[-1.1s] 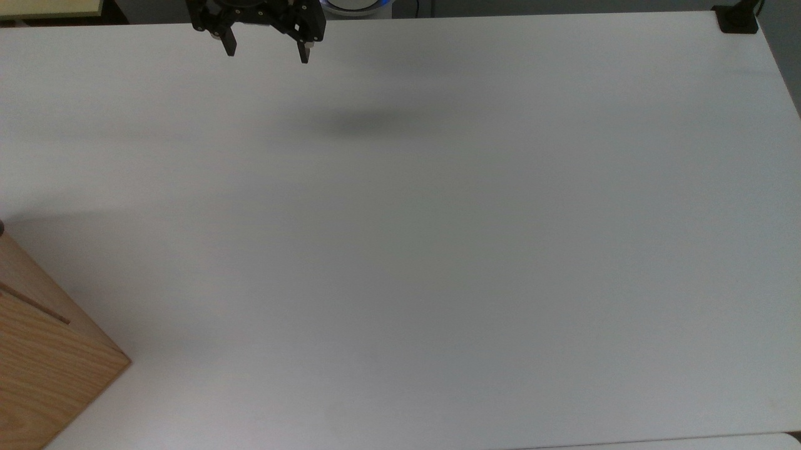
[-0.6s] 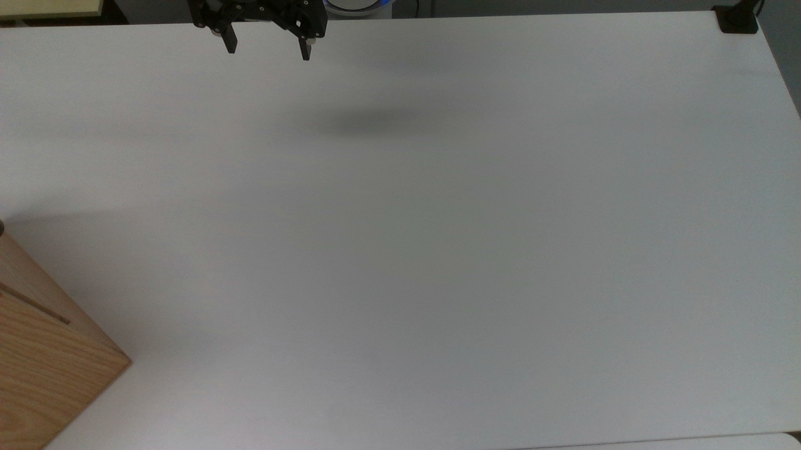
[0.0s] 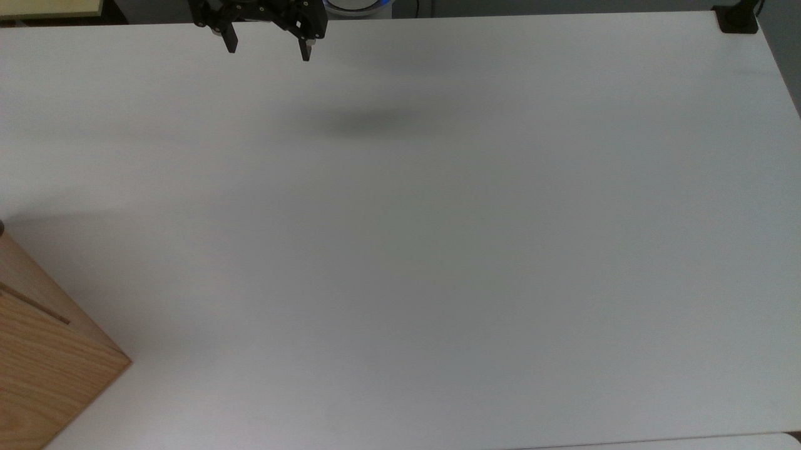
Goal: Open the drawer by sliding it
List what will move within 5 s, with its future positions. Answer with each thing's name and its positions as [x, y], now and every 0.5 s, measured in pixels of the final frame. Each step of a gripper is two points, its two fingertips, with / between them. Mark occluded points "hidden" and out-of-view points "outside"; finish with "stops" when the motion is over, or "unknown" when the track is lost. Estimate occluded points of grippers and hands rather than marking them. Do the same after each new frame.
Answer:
gripper: [237, 50]/[305, 57] [238, 54]/[306, 59] [221, 43]/[288, 53] [194, 52]/[240, 86] [146, 79]/[210, 94] [77, 88]/[154, 84] [29, 123]/[112, 120] outside/[82, 138] outside/[32, 175] outside/[6, 197] outside

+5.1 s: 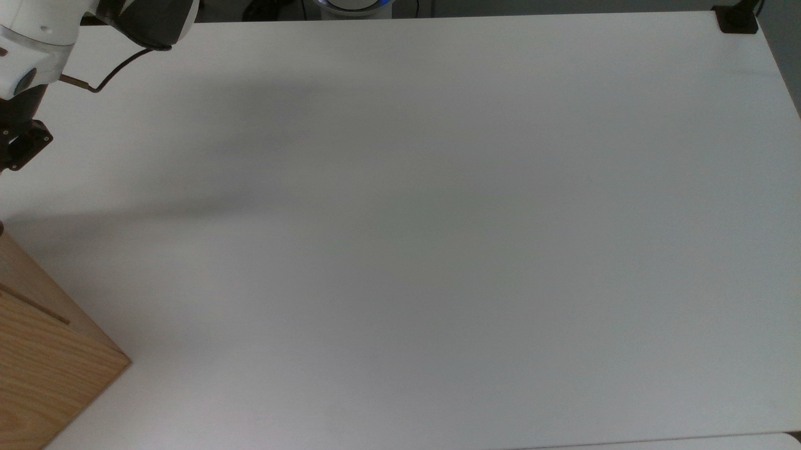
wooden drawer with black handle: [18, 288] [18, 288] [18, 288] [23, 273] [39, 234] [53, 202] stops
gripper: outside outside outside outside [10, 145]/[24, 145] [57, 74]/[64, 74] [78, 62]/[85, 62] [77, 70]/[95, 69] [57, 89]/[89, 89] [69, 99]/[116, 107] [217, 69]/[288, 81]

